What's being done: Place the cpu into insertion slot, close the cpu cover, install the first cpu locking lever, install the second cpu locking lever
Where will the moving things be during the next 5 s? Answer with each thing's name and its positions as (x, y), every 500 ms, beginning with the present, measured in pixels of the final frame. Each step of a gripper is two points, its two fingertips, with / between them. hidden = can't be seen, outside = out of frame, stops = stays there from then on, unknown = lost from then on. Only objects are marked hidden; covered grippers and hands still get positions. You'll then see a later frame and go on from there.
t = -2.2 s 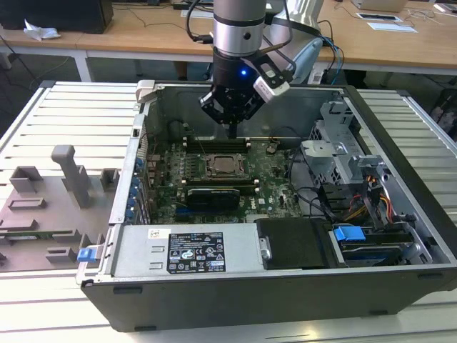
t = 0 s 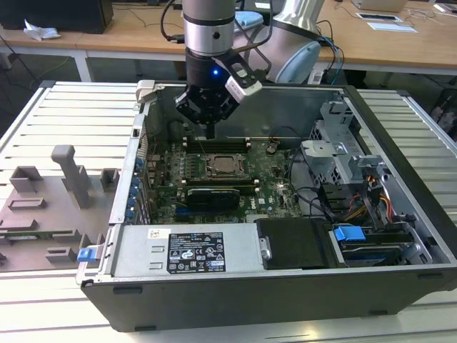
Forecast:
gripper: (210, 138)/(209, 138) (205, 138)/(205, 138) (200, 138)/(200, 138) (195, 137)/(195, 137) (192, 137)/(192, 137) (191, 137)/(191, 138) (190, 139)/(190, 139) (190, 140)/(189, 140) (189, 140)/(189, 140) (190, 139)/(189, 139) (195, 139)/(195, 139)

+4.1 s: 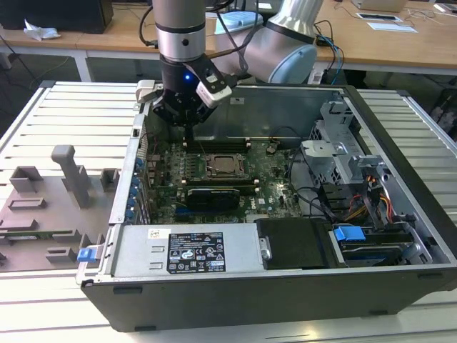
metal CPU locking lever: (199, 143) (200, 142) (205, 143) (216, 147) (221, 148) stops
gripper: (189, 140)/(189, 140) (190, 139)/(190, 139) (198, 139)/(197, 139) (204, 139)/(204, 139) (206, 141)/(206, 141) (206, 141)/(206, 141) (206, 140)/(206, 140) (206, 143)/(206, 143) (206, 147)/(205, 147) (208, 148)/(208, 148) (211, 148)/(211, 148)

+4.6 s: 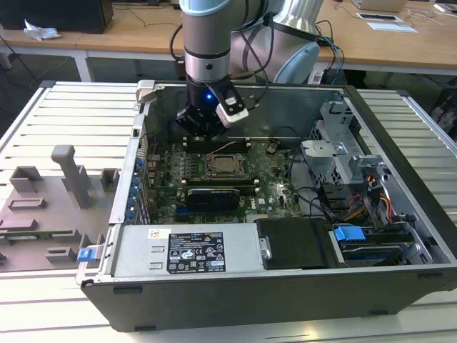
gripper: (209, 148)/(209, 148) (211, 149)/(211, 149) (211, 149)/(211, 149) (211, 150)/(211, 150) (214, 151)/(214, 151) (218, 151)/(218, 151) (221, 151)/(221, 151) (224, 153)/(223, 153) stops

